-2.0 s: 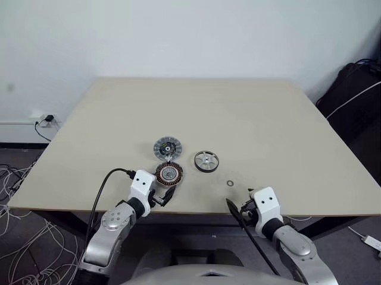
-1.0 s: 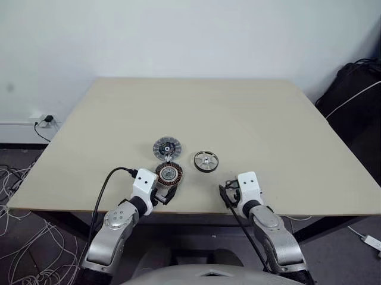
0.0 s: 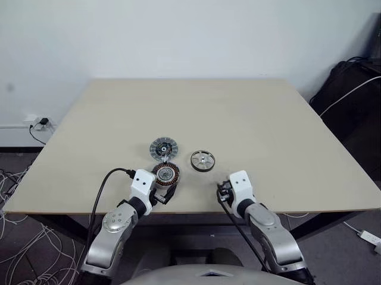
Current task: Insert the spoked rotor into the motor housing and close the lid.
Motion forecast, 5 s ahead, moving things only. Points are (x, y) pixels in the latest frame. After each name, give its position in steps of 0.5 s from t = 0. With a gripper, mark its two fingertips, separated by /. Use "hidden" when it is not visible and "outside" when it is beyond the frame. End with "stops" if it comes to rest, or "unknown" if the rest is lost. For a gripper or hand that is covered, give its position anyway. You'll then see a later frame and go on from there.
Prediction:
left gripper: (155, 173)/(177, 183) (149, 180)/(170, 189) (143, 186)/(164, 194) (142, 187)/(163, 195) (142, 186)/(164, 195) (143, 186)/(164, 194) (145, 185)/(166, 192) (145, 183)/(166, 191) (147, 182)/(168, 190) stops
right gripper: (220, 184)/(226, 182) (187, 170)/(191, 168) (166, 175)/(170, 172) (161, 175)/(165, 172) (158, 175)/(163, 173) (160, 172)/(164, 170) (159, 175)/(163, 172) (161, 175)/(165, 172) (160, 174)/(164, 171) (158, 173)/(162, 170) (161, 174)/(165, 172)

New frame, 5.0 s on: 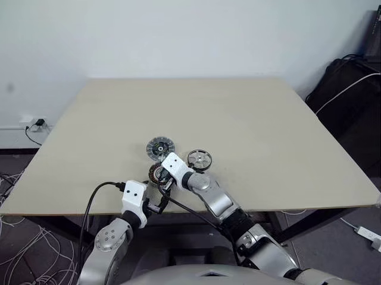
motor housing with copper coils: (163, 176) (163, 176) (163, 176) (163, 176) (163, 176) (163, 176) (161, 172) (159, 167) (178, 155) (230, 156) (238, 171)
round motor lid with circuit board: (160, 149) (160, 148) (160, 148) (160, 148) (160, 148) (160, 148) (161, 145) (163, 140) (188, 129) (246, 134) (255, 150)
left gripper: (149, 180)/(170, 189) (145, 185)/(166, 194) (145, 184)/(167, 193) (145, 187)/(166, 197) (145, 188)/(166, 198) (142, 186)/(164, 197) (143, 187)/(165, 198) (143, 189)/(165, 200) (145, 188)/(166, 199) (147, 187)/(169, 197) (152, 178)/(173, 189)
right gripper: (161, 174)/(165, 172) (160, 172)/(165, 169) (152, 161)/(163, 155) (158, 172)/(167, 164) (160, 182)/(168, 165) (159, 191)/(164, 162) (158, 187)/(163, 160) (157, 181)/(162, 157) (173, 167)/(186, 147) (220, 165)/(239, 150) (227, 178)/(247, 164)

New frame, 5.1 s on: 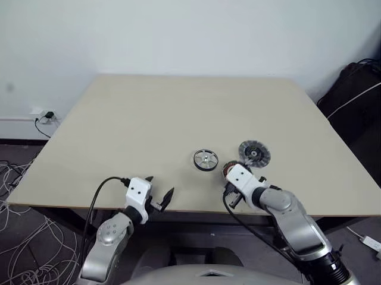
motor housing with copper coils: (237, 175) (232, 179) stops
round motor lid with circuit board: (254, 154) (246, 157) stops
left gripper: (154, 176)/(174, 187) (161, 168)/(180, 181) (165, 169)/(183, 183) (167, 170)/(186, 185) stops
right gripper: (226, 181)/(246, 167) (220, 186)/(241, 172) (222, 182)/(238, 171) (225, 177)/(233, 171) (226, 173)/(231, 169) stops

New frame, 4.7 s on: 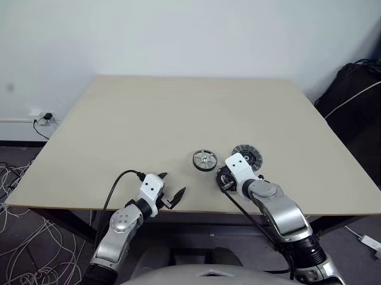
right gripper: (221, 174)/(226, 170) (226, 171)/(231, 167) (223, 177)/(229, 173) (225, 173)/(230, 170) (227, 175)/(232, 171) (222, 174)/(227, 170) (223, 173)/(229, 169) (224, 170)/(229, 167) (226, 169)/(231, 166) stops

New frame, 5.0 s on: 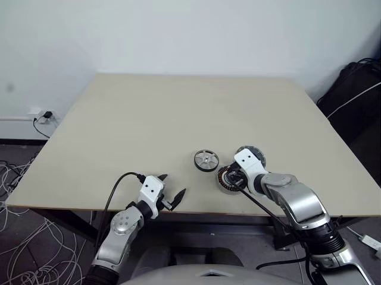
right gripper: (227, 170)/(233, 166) (227, 170)/(233, 167) (225, 171)/(230, 168) (223, 172)/(228, 168) (226, 172)/(232, 169) (228, 172)/(234, 169) (230, 175)/(235, 172) (232, 177)/(238, 174) (233, 177)/(238, 174) (233, 177)/(239, 173) (230, 174)/(236, 170)

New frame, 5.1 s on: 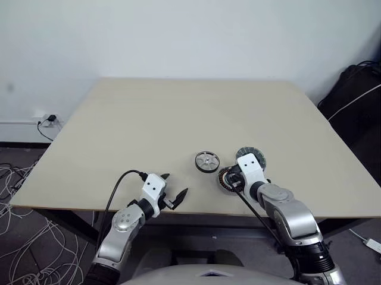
right gripper: (229, 173)/(235, 169) (229, 181)/(235, 178) (227, 172)/(233, 169) (231, 175)/(237, 171) (231, 172)/(237, 169) (228, 172)/(233, 169) stops

